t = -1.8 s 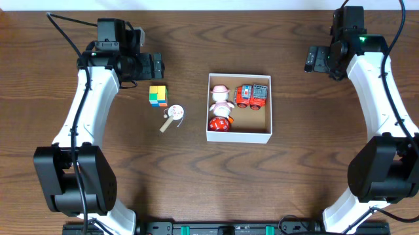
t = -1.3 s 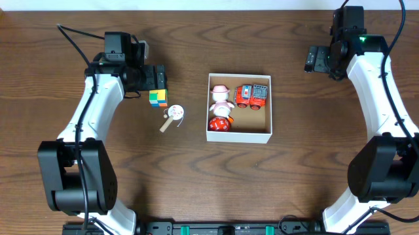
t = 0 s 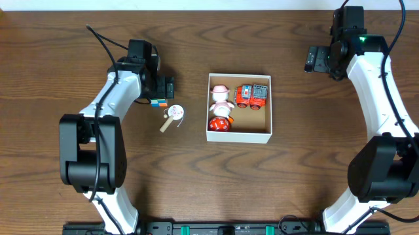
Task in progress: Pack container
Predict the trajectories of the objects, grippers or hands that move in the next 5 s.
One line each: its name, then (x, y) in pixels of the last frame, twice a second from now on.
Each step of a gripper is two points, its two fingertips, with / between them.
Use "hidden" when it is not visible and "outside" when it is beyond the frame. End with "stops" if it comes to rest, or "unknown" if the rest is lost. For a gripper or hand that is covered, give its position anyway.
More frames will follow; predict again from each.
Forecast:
multicolored puzzle cube: (158, 96) (158, 96) (158, 96) hidden hidden (170, 59) (215, 71) (240, 91) (245, 105) (248, 116) (251, 120)
left gripper: (172, 79)/(172, 97) (170, 81)/(170, 98) (169, 82)/(169, 99) (165, 77)/(165, 95) (160, 67)/(160, 86) (172, 51)/(170, 72) (217, 66)/(211, 87) (241, 84)/(233, 104) (248, 96)/(240, 114) (253, 107)/(244, 123) (256, 108)/(248, 124)

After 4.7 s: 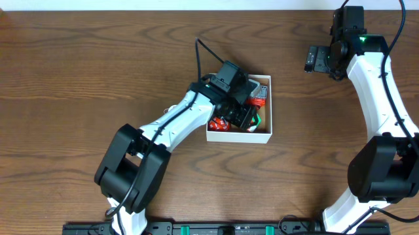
white rattle drum with wooden handle: (173, 117) hidden hidden (173, 117) (173, 117) (173, 117) (173, 117) (173, 117) (174, 109) (179, 76) (200, 65)
left gripper: (255, 112)/(247, 128) (257, 105)/(248, 122) (229, 87)/(224, 107) (201, 78)/(200, 100) (180, 99)/(176, 119) (180, 105)/(175, 124) (181, 111)/(175, 129) (181, 116)/(174, 132) (181, 109)/(175, 125) (183, 84)/(177, 101) (199, 77)/(191, 95)

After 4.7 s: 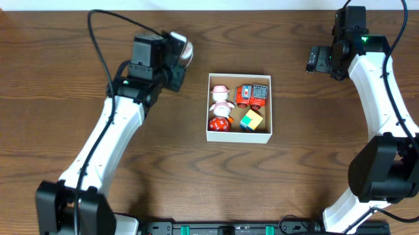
white rattle drum with wooden handle: (182, 58) (212, 70) (238, 84) (244, 101) (238, 105) (234, 107) stops
left gripper: (184, 70)/(178, 89) (209, 81)/(200, 99) (232, 92)/(220, 109) (242, 104)/(232, 119) (241, 104)/(234, 120) (231, 98)/(227, 117) (197, 79)/(197, 100) (163, 61)/(167, 83) (142, 50)/(149, 73) stops

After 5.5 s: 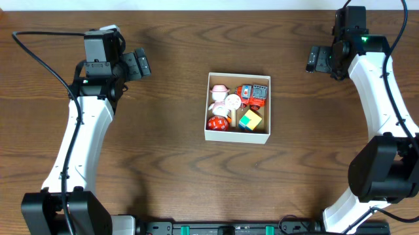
right gripper: (312, 48)/(308, 70) (312, 48)/(308, 70) (325, 27)/(317, 52) (380, 75)/(336, 72) (365, 121)/(328, 114) (352, 135)/(318, 127) (347, 134)/(312, 128) (345, 132)/(309, 130) stops

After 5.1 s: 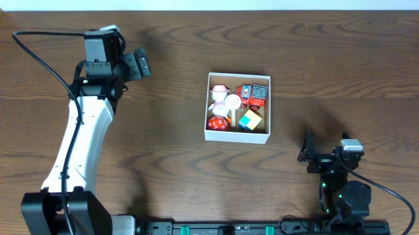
left gripper: (142, 50)/(149, 73) (141, 47)/(149, 71) (121, 65)/(132, 98) (85, 97)/(126, 98) (84, 114)/(128, 109) (89, 121)/(132, 117) (95, 124)/(136, 121) (105, 130)/(143, 128) stops

